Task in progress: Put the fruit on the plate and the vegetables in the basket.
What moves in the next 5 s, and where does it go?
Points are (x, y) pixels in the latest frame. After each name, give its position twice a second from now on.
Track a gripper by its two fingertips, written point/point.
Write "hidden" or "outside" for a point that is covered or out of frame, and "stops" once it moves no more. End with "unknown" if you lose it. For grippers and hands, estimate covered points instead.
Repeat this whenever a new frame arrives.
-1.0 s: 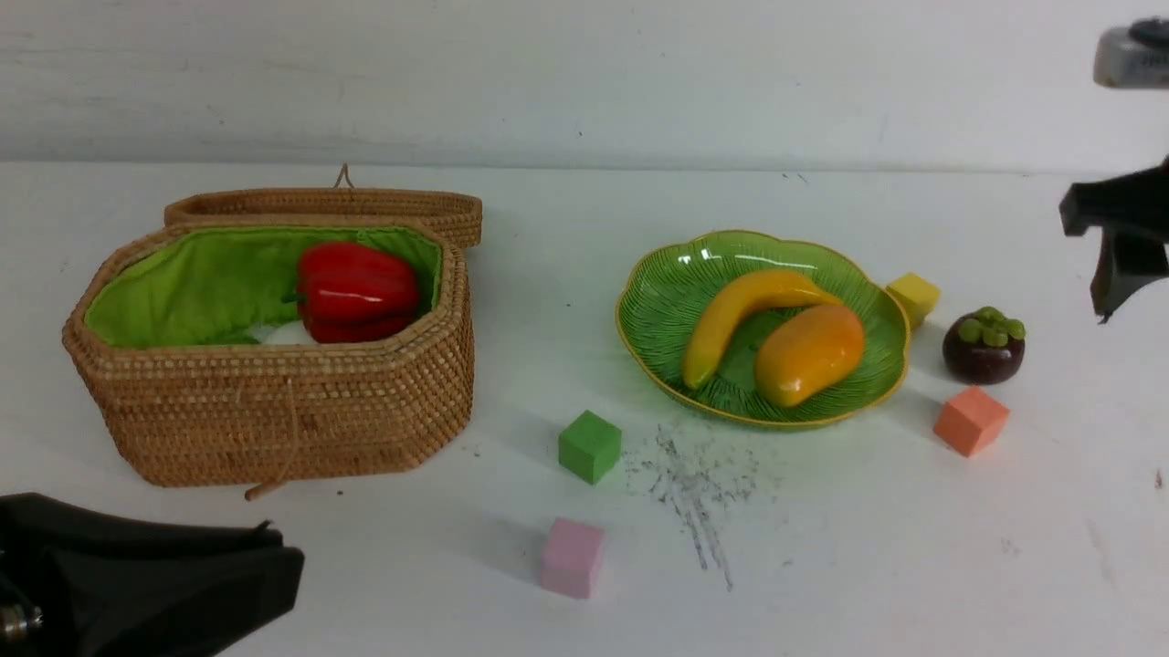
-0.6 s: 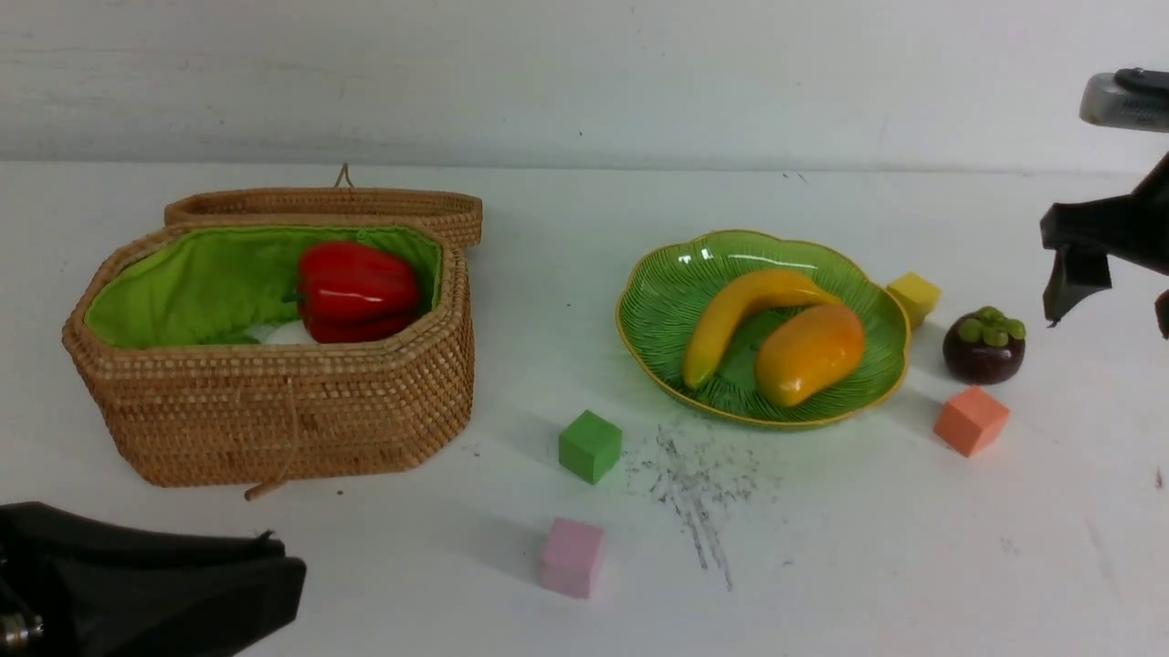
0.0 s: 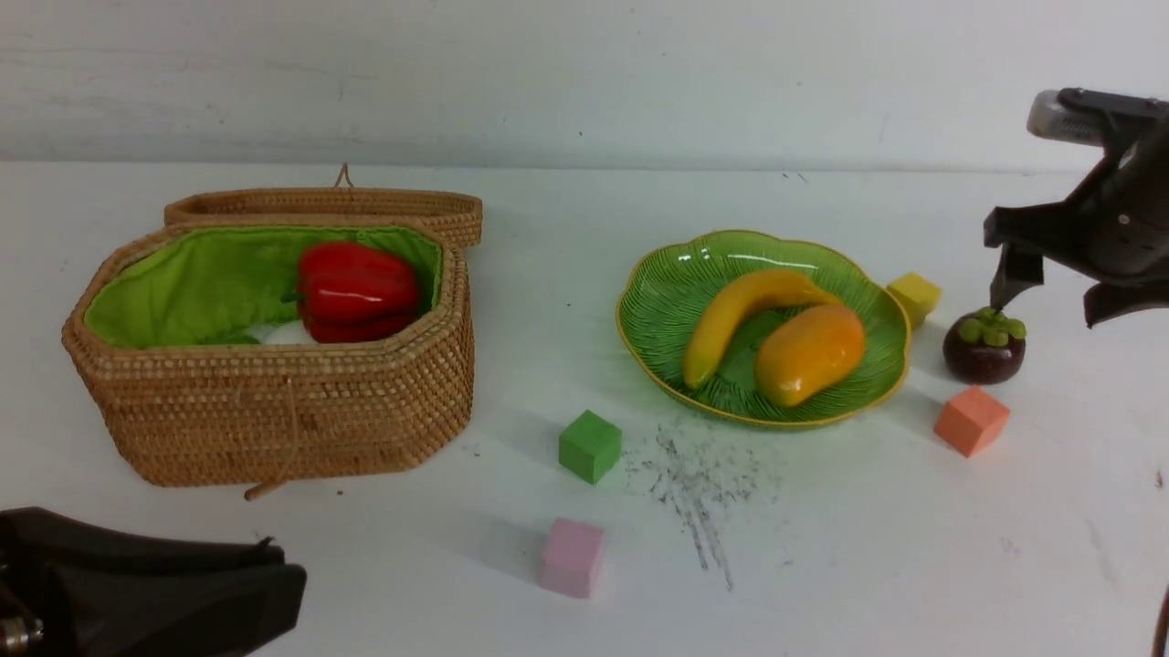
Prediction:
dark purple mangosteen: (985, 347) (985, 347) (988, 347) (987, 345) (999, 331) (842, 278) (723, 261) (693, 287) (667, 310) stops
robot's left gripper: (270, 571)/(281, 583) (280, 599)/(290, 611) (286, 612)/(297, 623) (286, 612)/(297, 623) (288, 615)/(298, 626) (279, 596)/(289, 607) (273, 597)/(283, 607) (260, 571)/(270, 581) outside outside outside
robot's right gripper: (995, 297)/(1083, 309) (957, 306)/(1035, 314) (950, 340)/(1026, 344) (944, 340)/(1018, 345) (948, 349)/(1018, 352) (853, 209)/(923, 217) (663, 274)/(731, 268) (759, 209)/(822, 195) (1042, 215)/(1043, 215) outside outside

